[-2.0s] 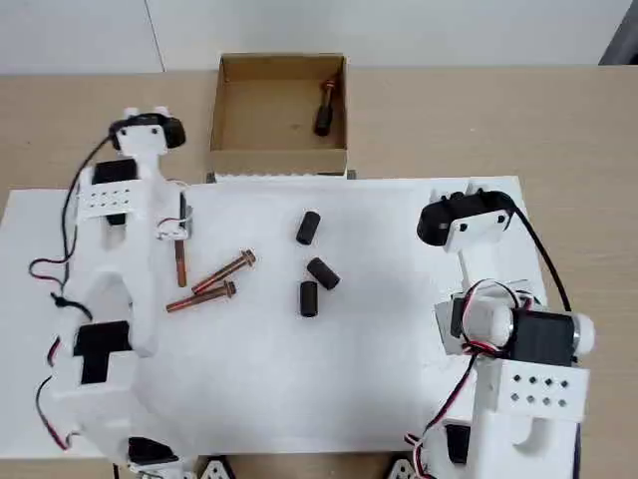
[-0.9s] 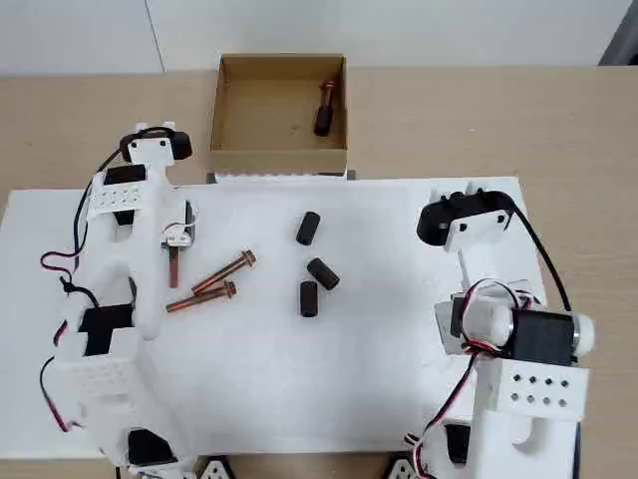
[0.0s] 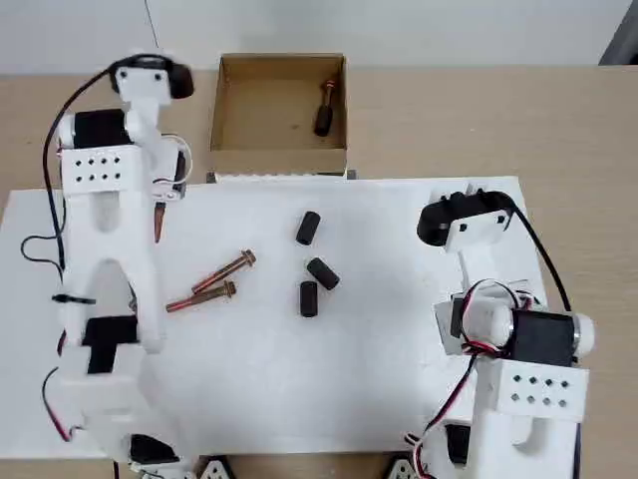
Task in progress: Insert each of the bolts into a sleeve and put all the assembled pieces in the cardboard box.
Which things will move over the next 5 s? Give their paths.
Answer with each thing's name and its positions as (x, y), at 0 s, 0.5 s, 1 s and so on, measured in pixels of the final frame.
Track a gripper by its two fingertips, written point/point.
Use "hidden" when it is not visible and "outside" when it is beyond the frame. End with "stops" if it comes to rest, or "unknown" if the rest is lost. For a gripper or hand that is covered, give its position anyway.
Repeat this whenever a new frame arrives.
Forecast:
copper-colored flange bolt: (161, 208) (149, 218) (180, 272) (216, 284) (225, 284) (247, 284) (263, 276) (269, 265) (280, 268) (299, 290) (312, 306)
black cylindrical sleeve: hidden hidden hidden (364, 280) (336, 272) (330, 289) (320, 300) (312, 300) (311, 300) hidden hidden
left gripper: (157, 198)/(169, 199) (145, 203)/(158, 204) (174, 254)/(188, 254) (208, 266)/(224, 267) (206, 267)/(225, 264) (229, 266)/(249, 263) (243, 259)/(264, 255) (248, 251)/(269, 244) (259, 253)/(280, 246) (279, 275)/(301, 270) (291, 290)/(313, 288)
right gripper: (451, 317)/(474, 314) (452, 315)/(475, 312) (434, 307)/(457, 305) (354, 290)/(377, 282) (324, 280)/(347, 270) (318, 297)/(341, 285) (310, 307)/(332, 293) (303, 307)/(323, 292) stops

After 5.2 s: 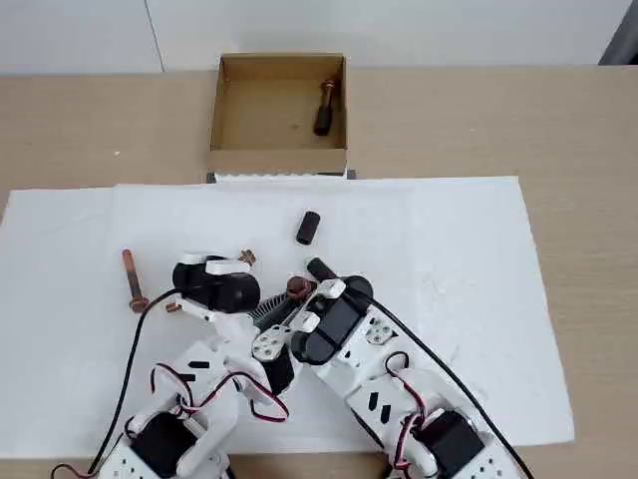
copper-colored flange bolt: (314, 308) (314, 311) (315, 314) (320, 313) (347, 295) hidden hidden hidden hidden hidden hidden
black cylindrical sleeve: hidden hidden hidden hidden hidden hidden (355, 257) (344, 167) (319, 108) hidden hidden
left gripper: (293, 292)/(314, 290) (289, 284)/(316, 290) (285, 275)/(318, 290) (269, 267)/(303, 286) (208, 262)/(226, 266) (195, 261)/(210, 262) stops
right gripper: (301, 310)/(321, 295) (301, 312)/(321, 297) (300, 314)/(320, 299) (305, 312)/(326, 298) (333, 297)/(354, 283) (349, 288)/(372, 277) (343, 265)/(366, 255) (333, 173)/(354, 164) (310, 120)/(329, 110) (301, 137)/(318, 125) (294, 136)/(320, 120)

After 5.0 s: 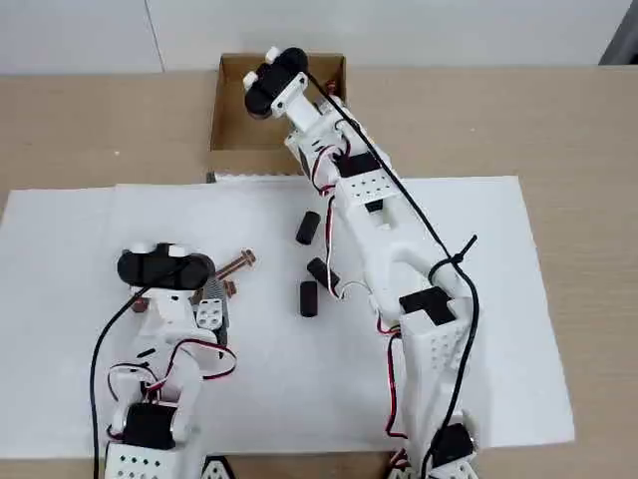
black cylindrical sleeve: (308, 228) (308, 228) (308, 228) (308, 228) (308, 227) (307, 227) (305, 226) (301, 211) hidden hidden hidden
left gripper: (195, 261)/(209, 261) (190, 259)/(204, 259) (190, 259)/(204, 259) (190, 259)/(204, 259) (190, 260)/(204, 260) (190, 260)/(204, 260) (190, 260)/(204, 260) (190, 260)/(204, 260) (190, 260)/(204, 260) (180, 258)/(195, 258) (177, 271)/(193, 271)
right gripper: (294, 136)/(320, 120) (302, 150)/(328, 137) (300, 194)/(331, 188) (299, 212)/(331, 214) (287, 216)/(320, 220) (291, 220)/(318, 224) (294, 223)/(315, 227) (291, 208)/(311, 212) (303, 166)/(324, 171) (357, 200)/(380, 206) (387, 249)/(411, 256)

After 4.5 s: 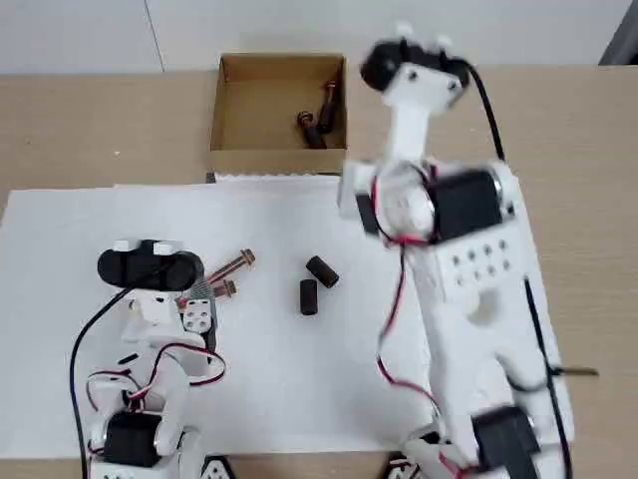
copper-colored flange bolt: (224, 272) (224, 272) (224, 272) (224, 272) (224, 272) (224, 272) (224, 272) (224, 272) (224, 272) (229, 273) (214, 255)
copper-colored flange bolt: (201, 297) (201, 297) (201, 297) (201, 297) (201, 297) (201, 297) (201, 297) (201, 297) (201, 297) (205, 310) (205, 310)
black cylindrical sleeve: hidden hidden (432, 299) (437, 303) (441, 309) (442, 310) (443, 310) (443, 310) (443, 310) (443, 310) (447, 302)
left gripper: (180, 258)/(195, 258) (177, 271)/(193, 271) (174, 283)/(190, 284) (176, 252)/(191, 254) (198, 252)/(211, 257) (211, 253)/(233, 264) (215, 256)/(238, 273) (218, 259)/(241, 272) (225, 263)/(243, 277) (231, 264)/(240, 273) (215, 240)/(227, 247)
right gripper: (357, 200)/(380, 206) (387, 249)/(411, 256) (417, 299)/(443, 307) (422, 304)/(448, 312) (426, 309)/(452, 317) (427, 310)/(453, 318) (428, 310)/(454, 318) (428, 310)/(454, 318) (428, 310)/(454, 318) (428, 310)/(454, 318) (432, 304)/(459, 308)

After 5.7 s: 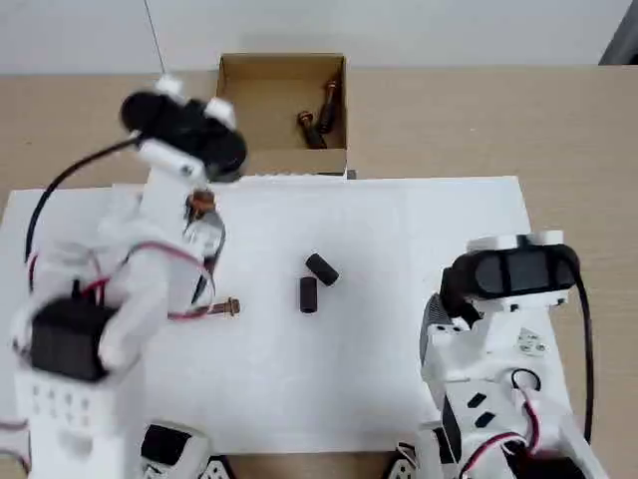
copper-colored flange bolt: (191, 230) (206, 272) (218, 289) (230, 270) (242, 252) (249, 249) (253, 249) (252, 249) (255, 249) (264, 259) (275, 272)
black cylindrical sleeve: (453, 291) (405, 286) (355, 274) (312, 267) (293, 278) (289, 281) (288, 276) (287, 275) (285, 280) stops
left gripper: (192, 207)/(208, 211) (191, 250)/(210, 248) (194, 270)/(216, 264) (204, 254)/(227, 246) (215, 239)/(238, 230) (220, 236)/(244, 227) (224, 236)/(248, 227) (223, 234)/(247, 225) (225, 235)/(250, 225) (235, 246)/(260, 237) (247, 258)/(270, 252)
right gripper: (438, 295)/(466, 292) (391, 290)/(417, 284) (341, 281)/(367, 271) (301, 276)/(325, 264) (284, 285)/(306, 270) (280, 288)/(300, 271) (278, 283)/(297, 266) (277, 282)/(296, 265) (274, 286)/(293, 268) stops

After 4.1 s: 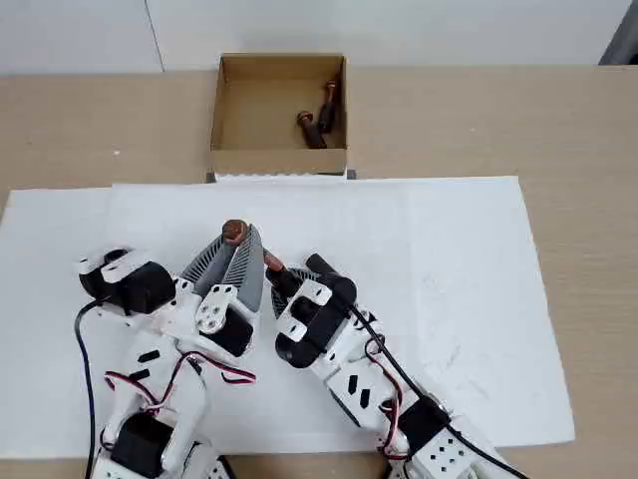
copper-colored flange bolt: (255, 249) (266, 262) (277, 275) (280, 281) (279, 287) (287, 280) (323, 259) (359, 230) (368, 194) hidden hidden
black cylindrical sleeve: (284, 281) (283, 281) (282, 281) (278, 280) (276, 283) (283, 276) (319, 253) (355, 225) (365, 189) hidden hidden
left gripper: (226, 236)/(251, 226) (238, 248)/(262, 240) (249, 261)/(272, 255) (250, 265)/(292, 268) (240, 262)/(290, 272) (221, 253)/(267, 259) (194, 258)/(225, 261) (171, 266)/(190, 268) (176, 271)/(191, 274) (178, 277)/(193, 280) (180, 284)/(195, 286)
right gripper: (273, 286)/(292, 268) (272, 286)/(290, 267) (271, 285)/(288, 266) (270, 286)/(286, 267) (266, 289)/(282, 268) (271, 280)/(288, 260) (306, 260)/(327, 245) (342, 233)/(367, 224) (344, 192)/(369, 181) (315, 162)/(336, 151) (286, 133)/(304, 120)

